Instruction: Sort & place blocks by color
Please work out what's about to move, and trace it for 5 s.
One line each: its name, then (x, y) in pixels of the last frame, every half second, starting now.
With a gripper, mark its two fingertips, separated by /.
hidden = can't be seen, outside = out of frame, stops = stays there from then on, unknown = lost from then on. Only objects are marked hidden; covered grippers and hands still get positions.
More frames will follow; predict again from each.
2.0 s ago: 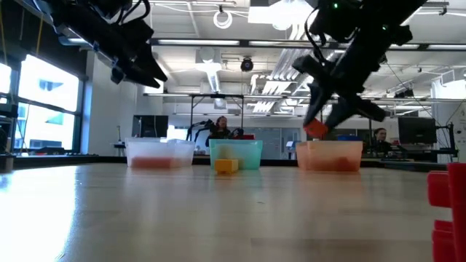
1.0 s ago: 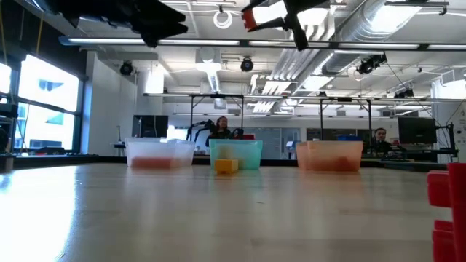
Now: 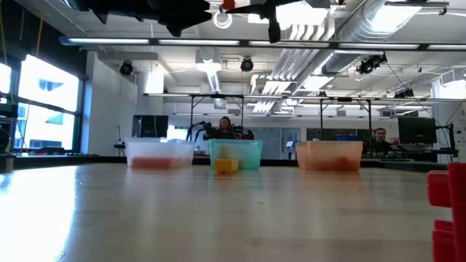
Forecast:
orange block: (229, 2) (228, 8) (229, 14) hidden hidden hidden hidden (165, 132) (166, 137) (168, 145) (171, 153)
robot's left gripper: (212, 16)/(210, 8) (226, 19)/(225, 11) (229, 13)/(228, 5) (229, 20)/(229, 13) (229, 21)/(229, 17) (209, 66)/(210, 65) (178, 98)/(181, 99) (169, 127)/(174, 127) (168, 136)/(174, 135) (166, 137)/(176, 135) (173, 114)/(183, 112)
robot's right gripper: outside/(226, 6) (223, 0)/(226, 12) (224, 8)/(227, 20) (213, 8)/(215, 20) (213, 3)/(216, 24) (217, 24)/(224, 48) (221, 39)/(231, 60) (223, 45)/(233, 65) (220, 40)/(231, 61) stops

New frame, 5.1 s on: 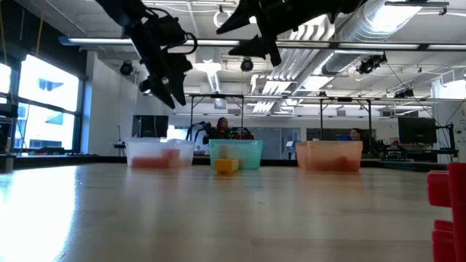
robot's left gripper: (174, 108)/(183, 105) (162, 74)/(171, 68) (170, 63)/(173, 53) (193, 61)/(192, 53) (204, 82)/(216, 70) (208, 117)/(225, 107) (216, 135)/(237, 126) (217, 135)/(239, 125) (214, 150)/(237, 142) (215, 156)/(238, 149) (215, 173)/(238, 168)
robot's right gripper: (218, 34)/(228, 53) (218, 26)/(230, 46) (246, 65)/(264, 81) (270, 77)/(293, 91) (305, 94)/(330, 101) (321, 104)/(341, 107) (316, 105)/(333, 107) (313, 104)/(330, 107) (307, 102)/(324, 106) stops

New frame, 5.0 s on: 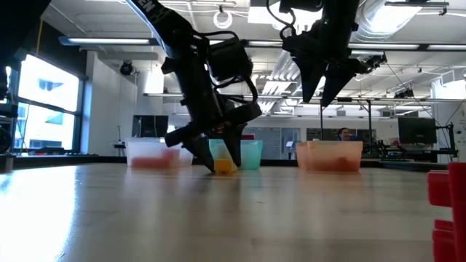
long yellow block: (226, 166) (227, 146) (229, 127) (231, 120) (232, 134) (232, 158) stops
robot's left gripper: (215, 173)/(238, 168) (222, 168)/(230, 166) (236, 110)/(243, 106) (229, 124)/(235, 120) (224, 130)/(234, 126) (219, 124)/(230, 118) (185, 90)/(192, 80) (141, 60)/(144, 42) (120, 46)/(127, 23) (85, 28)/outside (69, 18)/outside
robot's right gripper: (307, 102)/(323, 106) (307, 100)/(324, 104) (303, 96)/(321, 102) (290, 91)/(310, 99) (288, 90)/(310, 99) (288, 90)/(310, 99) (286, 51)/(301, 75) outside/(322, 31) outside/(346, 9) outside/(345, 51) outside/(400, 131)

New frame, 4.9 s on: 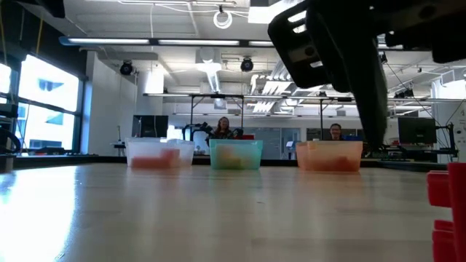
red block: (457, 217) (434, 201) (411, 185) (347, 141) (309, 117) (332, 125) (330, 128) (327, 131) (325, 133) (327, 148) (328, 154)
robot's left gripper: (66, 18)/outside (69, 17)/outside (89, 21)/outside (128, 19)/(131, 5) (143, 15)/(141, 14) (147, 18)/(147, 18) (148, 31)/(154, 29) (146, 42)/(155, 37) (130, 48)/(141, 35) (57, 69)/(65, 56) outside
robot's right gripper: outside/(400, 115) outside/(401, 203) outside (350, 144)/(341, 145) (304, 118)/(309, 118) (330, 126)/(334, 123) (337, 116)/(339, 113) (331, 122)/(333, 120) (322, 135)/(325, 135) (323, 137)/(328, 137) (315, 134)/(325, 136)

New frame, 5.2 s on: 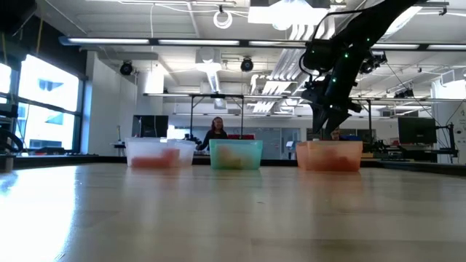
small yellow block: hidden hidden hidden hidden (1, 131) (127, 108) (184, 95) (206, 76) (223, 111) (240, 145) (249, 162)
robot's left gripper: outside outside outside outside outside (130, 117)/(134, 114) (187, 101)/(191, 97) (208, 80)/(212, 76) (221, 100)/(227, 96) (233, 118)/(240, 114) (233, 97)/(240, 84)
robot's right gripper: (314, 134)/(324, 135) (314, 134)/(325, 135) (313, 134)/(324, 135) (312, 125)/(322, 128) (294, 91)/(304, 96) (290, 82)/(300, 87) (286, 74)/(298, 81) (283, 68)/(297, 75) stops

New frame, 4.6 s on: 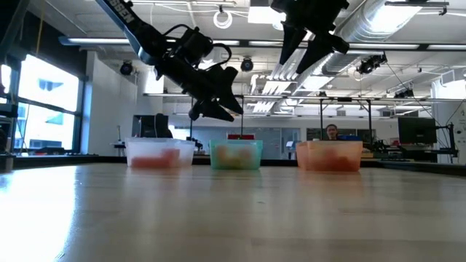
small yellow block: (245, 154) (249, 162) stops
robot's left gripper: (233, 118)/(242, 113) (231, 75)/(235, 61) (189, 59)/(187, 41) (149, 64)/(141, 43) (135, 86)/(131, 69) (131, 91)/(129, 75) stops
robot's right gripper: (282, 65)/(297, 73) (284, 63)/(298, 71) (282, 62)/(296, 70) (277, 59)/(291, 68) (279, 49)/(292, 58) outside/(348, 10) (372, 25)/(382, 34) (369, 38)/(367, 55) (374, 49)/(367, 69) stops

